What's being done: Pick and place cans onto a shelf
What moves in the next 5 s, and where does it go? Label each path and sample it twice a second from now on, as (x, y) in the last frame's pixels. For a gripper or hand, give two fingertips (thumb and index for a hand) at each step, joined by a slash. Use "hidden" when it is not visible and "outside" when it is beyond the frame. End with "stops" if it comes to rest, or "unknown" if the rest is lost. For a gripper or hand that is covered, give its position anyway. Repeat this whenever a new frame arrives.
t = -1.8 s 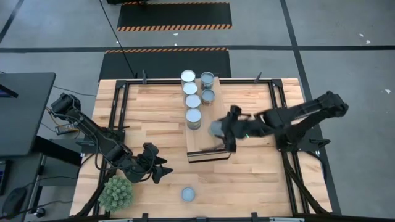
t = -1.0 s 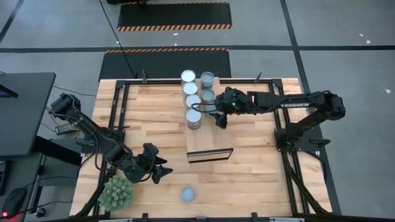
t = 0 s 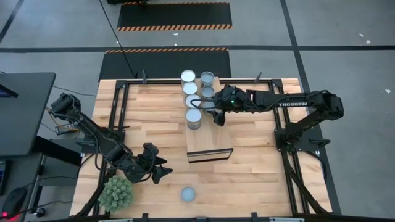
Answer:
robot's left gripper: (167, 162)/(173, 170) (167, 162)/(173, 170) (167, 163)/(173, 171) (167, 163)/(173, 171) (167, 163)/(173, 171) (170, 170)/(174, 179) (178, 187)/(181, 197) (177, 193)/(181, 205) (164, 205)/(168, 216) (152, 204)/(154, 214) (150, 206)/(152, 215)
robot's right gripper: (207, 112)/(212, 98) (206, 110)/(211, 96) (214, 115)/(217, 100) (212, 110)/(216, 96) (211, 116)/(215, 100) (211, 149)/(213, 131) (208, 188)/(207, 169) (201, 206)/(198, 186) (192, 211)/(190, 191) (183, 207)/(181, 188) (188, 206)/(185, 187)

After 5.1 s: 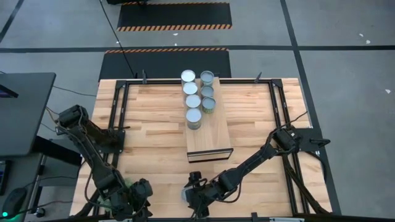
robot's left gripper: (150, 206)/(152, 216) (150, 206)/(152, 215) (150, 206)/(152, 215) (150, 206)/(152, 215) (151, 205)/(153, 214) (151, 205)/(153, 214) (151, 205)/(153, 214) (151, 205)/(154, 214) (163, 194)/(166, 203) (167, 191)/(170, 200) (174, 190)/(177, 199)
robot's right gripper: (188, 207)/(185, 188) (186, 207)/(183, 189) (193, 202)/(190, 186) (192, 203)/(188, 186) (192, 206)/(188, 187) (185, 203)/(182, 185) (189, 204)/(185, 186) (189, 202)/(185, 185) (190, 201)/(187, 186) (190, 199)/(188, 187) (195, 199)/(193, 186)

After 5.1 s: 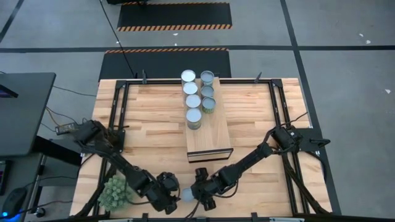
short blue tin can: (188, 194) (191, 194) (195, 195) (195, 196) (196, 195) (214, 189) (222, 189) (228, 190) (228, 190) (229, 190) (225, 181)
robot's left gripper: (177, 190)/(180, 199) (182, 186)/(186, 195) (190, 192)/(192, 200) (182, 196)/(183, 203) (177, 197)/(178, 205) stops
robot's right gripper: (197, 198)/(194, 185) (205, 203)/(202, 189) (197, 204)/(195, 189) (192, 204)/(189, 188) (196, 200)/(192, 186) (214, 193)/(212, 180) (227, 193)/(225, 179) (226, 200)/(223, 182) (225, 199)/(221, 181) stops

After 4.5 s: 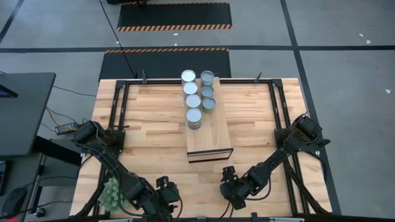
short blue tin can: (229, 190) (225, 181) (221, 173) (215, 138) (212, 123) (210, 122) stops
robot's left gripper: (177, 199)/(178, 206) (177, 199)/(178, 206) (178, 195)/(179, 203) (179, 174)/(181, 181) (172, 149)/(174, 156) (172, 143)/(173, 151) (171, 145)/(172, 153) (169, 141)/(170, 148) (170, 140)/(172, 147) (168, 134)/(170, 141) (163, 116)/(165, 123)
robot's right gripper: (226, 199)/(222, 181) (226, 197)/(222, 184) (220, 187)/(216, 172) (216, 144)/(216, 131) (211, 128)/(213, 116) (208, 128)/(211, 115) (207, 127)/(211, 113) (206, 121)/(210, 106) (215, 115)/(220, 101) (232, 115)/(237, 103) (248, 111)/(250, 101)

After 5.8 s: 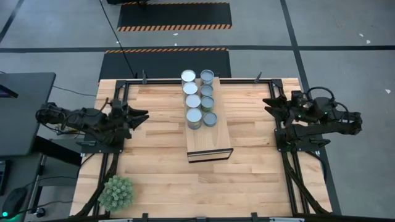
robot's left gripper: (150, 112)/(150, 116) (143, 110)/(144, 112) (147, 114)/(147, 114) (151, 118)/(151, 118) (152, 119)/(152, 119) (153, 120)/(153, 120) (152, 121)/(152, 121) (152, 123)/(152, 123) (152, 123)/(152, 123) (153, 130)/(153, 130) (152, 129)/(152, 129)
robot's right gripper: (264, 107)/(262, 100) (271, 104)/(269, 97) (269, 105)/(267, 99) (268, 104)/(267, 101) (256, 109)/(256, 109) (258, 106)/(258, 106) (255, 108)/(255, 108) (251, 110)/(251, 110) (249, 111)/(249, 111) (252, 113)/(251, 112) (247, 119)/(247, 118)

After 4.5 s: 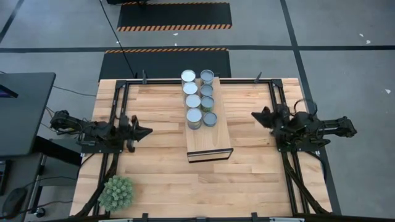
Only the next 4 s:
human hand: outside outside outside outside outside outside (1, 199)/(12, 189) (0, 200)/(10, 188) (0, 207)/(5, 194)
robot's right gripper: (252, 113)/(251, 112) (247, 119)/(247, 118) stops

